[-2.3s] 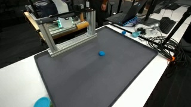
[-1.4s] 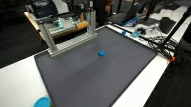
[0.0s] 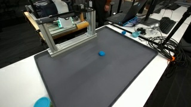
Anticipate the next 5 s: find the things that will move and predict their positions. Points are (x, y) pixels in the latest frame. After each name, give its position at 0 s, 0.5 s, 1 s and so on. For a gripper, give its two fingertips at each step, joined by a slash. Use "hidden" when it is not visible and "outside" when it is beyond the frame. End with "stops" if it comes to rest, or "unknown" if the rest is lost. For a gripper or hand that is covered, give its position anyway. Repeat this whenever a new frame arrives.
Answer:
gripper: (75, 3)/(86, 2) (74, 7)/(85, 6) (74, 6)/(85, 5) (74, 6)/(85, 5) (75, 6)/(86, 5) (78, 7)/(86, 6) (78, 7)/(84, 6) (78, 7)/(84, 6) (78, 7)/(83, 6) stops

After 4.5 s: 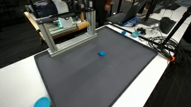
wooden roller: (83, 23) (82, 23) (83, 23) (96, 21) (102, 23) (104, 27) (105, 32) (106, 33) (105, 36) (103, 40) (102, 41)
gripper: (78, 7)/(83, 6) (78, 8)/(83, 7) (78, 8)/(83, 7) (90, 3)/(95, 3) (106, 8)/(111, 8) (107, 10)/(113, 10) (104, 13)/(110, 12) (103, 14)/(110, 13) (101, 19)/(107, 18) (100, 26)/(106, 25) (99, 25)/(105, 25)

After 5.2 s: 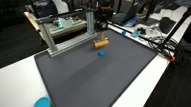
wooden roller: (101, 41) (103, 43) (103, 45) (102, 48) (102, 49) (102, 50) stops
gripper: (99, 27)/(105, 26) (102, 28)/(108, 27) (102, 33)/(108, 32) (101, 35)/(107, 35) (100, 37)/(106, 36) (101, 38)/(106, 37) (101, 38)/(107, 37) stops

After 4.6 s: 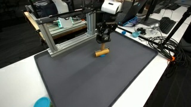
blue dough lump: (102, 54) (102, 54) (102, 54) (101, 53) (99, 50) (101, 51) (105, 54) (107, 55) (105, 56) (103, 58) (101, 60)
wooden roller: (102, 51) (102, 51) (101, 50) (101, 50) (98, 49) (100, 49) (105, 50) (106, 51) (104, 53) (102, 54) (100, 56)
gripper: (101, 39)/(107, 38) (101, 39)/(107, 38) (102, 40)/(107, 39) (101, 40)/(106, 39) (99, 41)/(104, 39) (100, 40)/(105, 39) (104, 39)/(109, 38) (104, 39)/(110, 38) (101, 42)/(107, 41) (100, 43)/(106, 43) (98, 43)/(105, 42)

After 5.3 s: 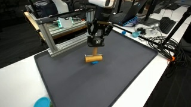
blue dough lump: (95, 62) (108, 55) (112, 56) (112, 60) (107, 62) (106, 60) stops
wooden roller: (94, 56) (107, 51) (111, 52) (111, 56) (107, 59) (106, 55) (105, 51) (102, 48) (99, 45) (99, 48) (101, 48)
gripper: (93, 42)/(100, 42) (106, 39)/(112, 37) (107, 40)/(113, 37) (107, 46)/(113, 43) (104, 46)/(111, 45) (102, 43)/(108, 42) (104, 36)/(109, 34) (100, 30)/(104, 28) (101, 28)/(102, 26) (102, 32)/(103, 30) (105, 29)/(102, 27)

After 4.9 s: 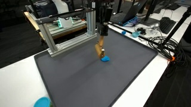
wooden roller: (100, 48) (105, 45) (109, 46) (111, 47) (110, 49) (109, 51) (108, 53) (106, 55) stops
gripper: (104, 30)/(102, 28) (110, 24)/(106, 23) (113, 29)/(108, 27) (118, 30)/(113, 28) (117, 35)/(111, 33) (114, 38)/(109, 35) (113, 41)/(107, 38) (110, 43)/(105, 40) (110, 44)/(105, 41) stops

